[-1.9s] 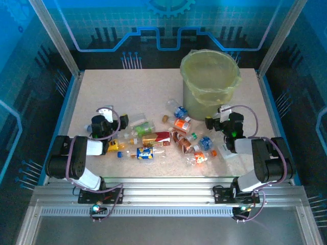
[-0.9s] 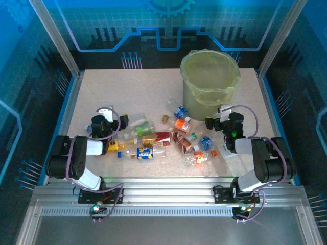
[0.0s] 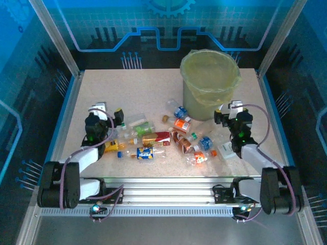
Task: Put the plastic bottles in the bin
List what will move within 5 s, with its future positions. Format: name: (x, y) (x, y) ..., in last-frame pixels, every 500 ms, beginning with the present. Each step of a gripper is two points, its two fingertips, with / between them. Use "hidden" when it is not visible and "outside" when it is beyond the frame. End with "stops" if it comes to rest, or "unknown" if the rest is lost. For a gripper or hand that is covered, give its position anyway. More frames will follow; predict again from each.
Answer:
clear bottle with white cap: (101, 132) (101, 132) (101, 132) (101, 132) (101, 132) (99, 125) (95, 105) (124, 78) (176, 50) (199, 56) (206, 68)
robot's left gripper: (100, 108)/(118, 107) (92, 110)/(108, 101) (88, 133)/(100, 118) (89, 135)/(100, 120) (92, 133)/(101, 120) (92, 125)/(96, 119) (82, 104)/(86, 98) (116, 60)/(122, 56) (173, 33)/(179, 32) (203, 44)/(208, 45) (206, 60)/(211, 62)
robot's right gripper: (221, 108)/(240, 108) (235, 113)/(254, 119) (237, 116)/(256, 124) (237, 118)/(255, 126) (237, 117)/(256, 125) (238, 117)/(257, 125) (242, 116)/(262, 125) (248, 112)/(268, 123) (246, 112)/(266, 122) (245, 114)/(264, 125) (244, 117)/(262, 130)

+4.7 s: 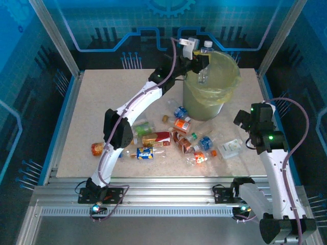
clear bottle with white cap: (205, 62) (206, 72) (206, 81) hidden hidden hidden hidden hidden hidden hidden hidden
clear bottle with white label: (233, 148) (233, 148) (233, 148) (233, 148) (233, 148) (233, 148) (233, 148) (234, 144) (235, 133) stops
robot's left gripper: (205, 52)/(210, 54) (206, 61)/(212, 64) (204, 60)/(214, 65) (202, 56)/(217, 62) (191, 40)/(209, 46) (169, 60)/(188, 66) (159, 68)/(178, 72) (155, 70)/(174, 73) (153, 70)/(172, 73) (149, 72)/(168, 74) (147, 72)/(166, 74)
robot's right gripper: (245, 114)/(264, 125) (244, 124)/(261, 137) (243, 139)/(257, 154) (238, 143)/(251, 159) (231, 145)/(243, 160) (227, 140)/(238, 156) (226, 139)/(237, 154) (228, 136)/(241, 149) (231, 124)/(245, 137) (231, 126)/(244, 139) (228, 129)/(241, 142)

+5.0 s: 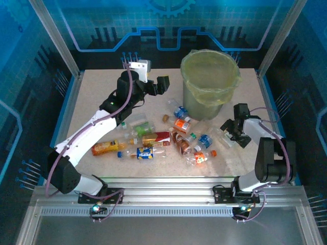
clear bottle with white label: (234, 135) (242, 124) (240, 105) (223, 75) (211, 60) (205, 68) (205, 75) hidden hidden hidden hidden
robot's left gripper: (146, 72)/(166, 74) (141, 73)/(160, 75) (133, 79)/(152, 78) (131, 84)/(150, 82) (130, 87)/(148, 85) (128, 91)/(146, 89) (123, 96)/(142, 93) (112, 107)/(130, 101) (99, 127)/(115, 115) (95, 152)/(105, 135) (100, 155)/(105, 137)
robot's right gripper: (228, 129)/(241, 142) (232, 130)/(243, 140) (248, 98)/(261, 108) (223, 62)/(240, 66) (202, 60)/(217, 59) (199, 74)/(213, 73) (200, 80)/(215, 79) (198, 79)/(216, 77) (201, 71)/(220, 69) (208, 66)/(229, 66) (203, 72)/(224, 71)

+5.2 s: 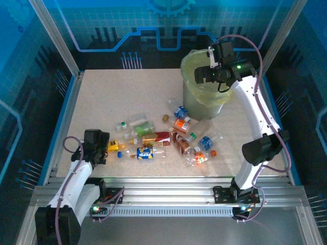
yellow-orange bottle with yellow cap: (112, 146) (112, 146) (111, 141) (107, 130) (105, 116) (126, 85) (162, 62) (190, 50) (202, 57) (202, 66) (200, 71)
robot's left gripper: (101, 153)/(104, 136) (102, 150)/(104, 134) (102, 145)/(102, 136) (98, 132)/(98, 124) (94, 114)/(97, 106) (116, 78)/(121, 73) (151, 45)/(158, 42) (189, 33)/(197, 34) (200, 43)/(207, 46) (202, 55)/(210, 59) (199, 49)/(214, 58)
robot's right gripper: (201, 73)/(221, 72) (201, 74)/(222, 72) (201, 75)/(221, 74) (200, 76)/(221, 75) (202, 74)/(224, 73) (206, 73)/(228, 72) (215, 76)/(238, 77) (226, 95)/(248, 102) (227, 104)/(248, 113) (228, 108)/(247, 118) (228, 111)/(247, 121)

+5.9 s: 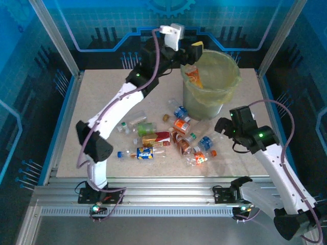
small bottle with orange cap and label: (201, 157) (201, 157) (201, 157) (201, 157) (201, 158) (208, 155) (215, 153) (222, 142) (225, 94) (223, 58) (217, 55)
robot's left gripper: (179, 34)/(199, 41) (150, 69)/(171, 72) (139, 83)/(160, 84) (139, 86)/(159, 87) (139, 86)/(159, 87) (138, 86)/(158, 87) (137, 86)/(158, 86) (135, 87)/(156, 87) (133, 90)/(153, 89) (127, 95)/(147, 94) (125, 100)/(145, 98)
robot's right gripper: (222, 123)/(240, 133) (207, 144)/(222, 155) (199, 149)/(212, 160) (198, 149)/(210, 160) (198, 151)/(209, 161) (199, 154)/(210, 164) (208, 155)/(215, 162) (222, 134)/(229, 140) (230, 91)/(238, 95) (221, 54)/(230, 56) (216, 56)/(225, 56)

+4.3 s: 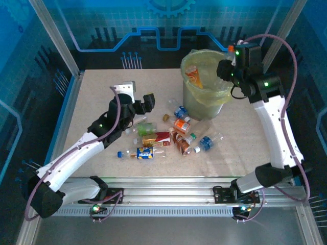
small bottle with orange cap and label: (227, 65) (219, 55) (216, 61) (217, 77) (208, 84) stops
robot's left gripper: (129, 93)/(149, 92) (125, 99)/(145, 97) (124, 101)/(144, 99) (120, 102)/(140, 100) (120, 103)/(140, 101) (120, 104)/(139, 102) (123, 103)/(143, 101) (127, 104)/(146, 103) stops
robot's right gripper: (224, 63)/(233, 66) (217, 52)/(226, 53) (215, 62)/(223, 61) (213, 71)/(224, 69) (215, 67)/(232, 66) (223, 70)/(245, 74) (228, 109)/(248, 118) (213, 137)/(228, 149) (207, 134)/(221, 146) (206, 137)/(220, 148) (208, 141)/(220, 150)

